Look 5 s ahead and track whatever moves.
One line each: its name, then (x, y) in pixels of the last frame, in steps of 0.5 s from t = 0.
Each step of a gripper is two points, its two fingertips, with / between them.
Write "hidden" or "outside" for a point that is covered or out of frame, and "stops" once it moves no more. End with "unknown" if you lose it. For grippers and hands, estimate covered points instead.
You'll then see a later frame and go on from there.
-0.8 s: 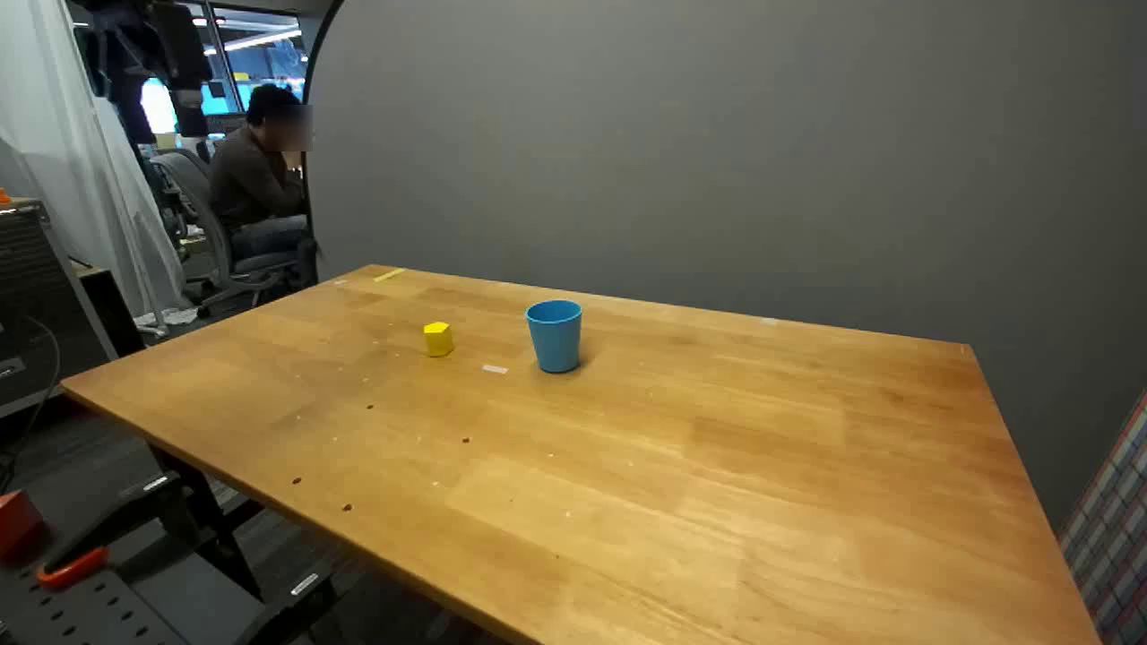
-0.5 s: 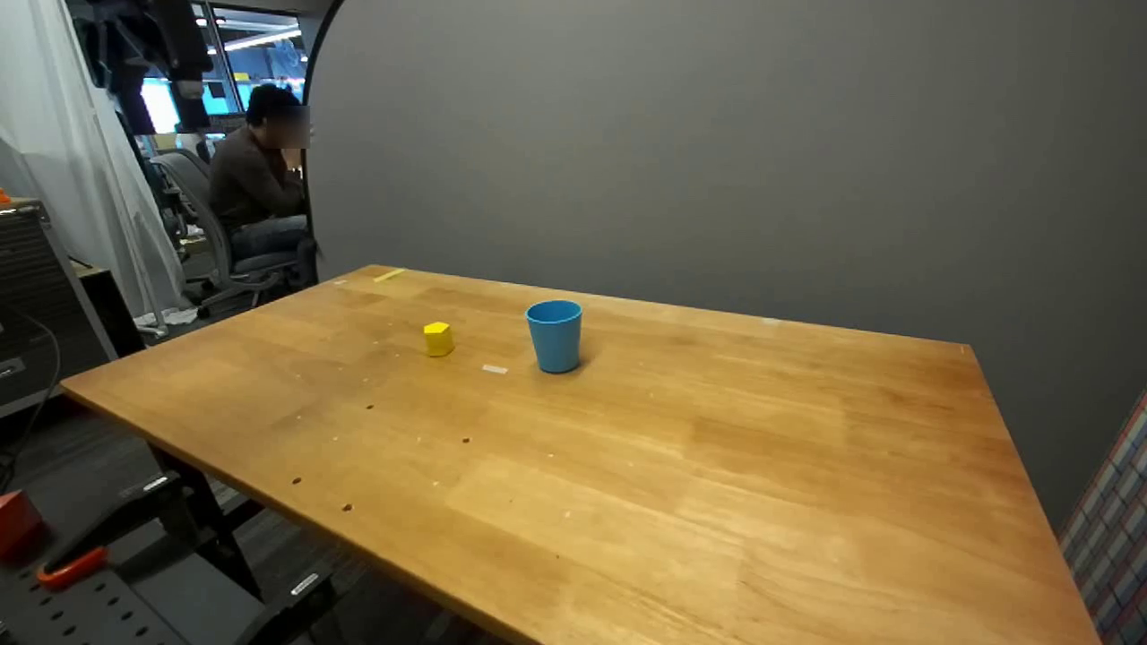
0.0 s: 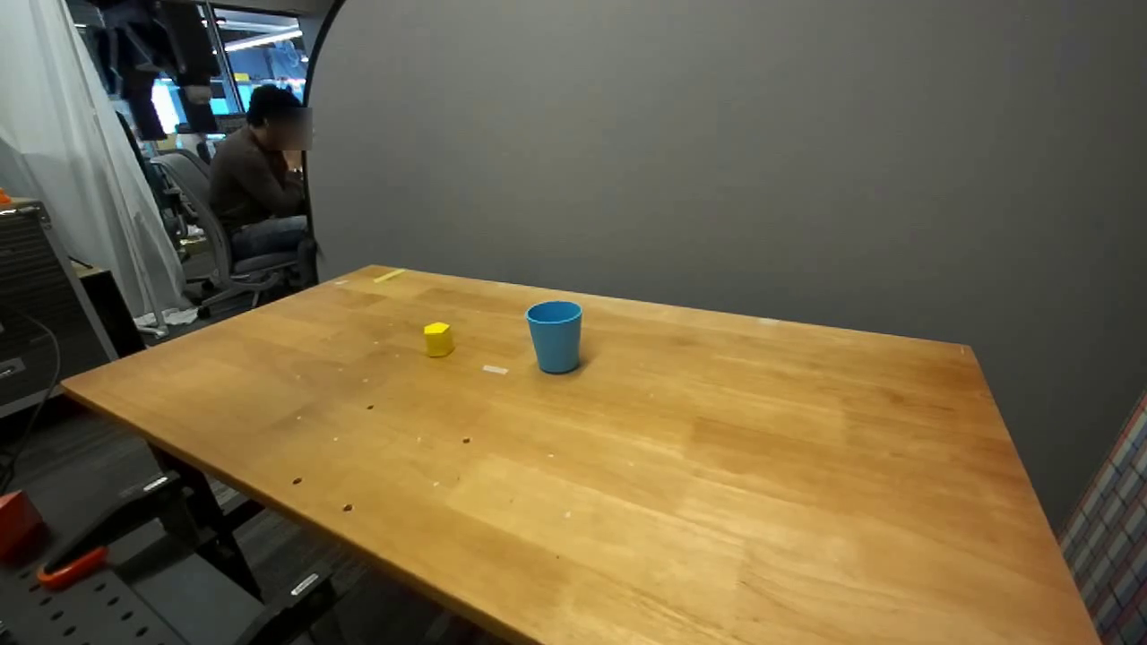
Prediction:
yellow hexagonal block: (437, 339) (437, 339) (437, 339) (437, 339) (448, 331) (460, 322) (481, 273) (519, 258) (536, 270) (546, 287) hidden
gripper: (208, 130)/(161, 138) (339, 189)/(299, 192) (412, 263)/(378, 257) (434, 328)/(409, 318) (436, 354)/(424, 346) (453, 341)/(449, 337) (470, 290)/(468, 287) (507, 266)/(510, 264) (527, 304)/(530, 301) (533, 308)/(537, 305) (535, 296)/(542, 291)

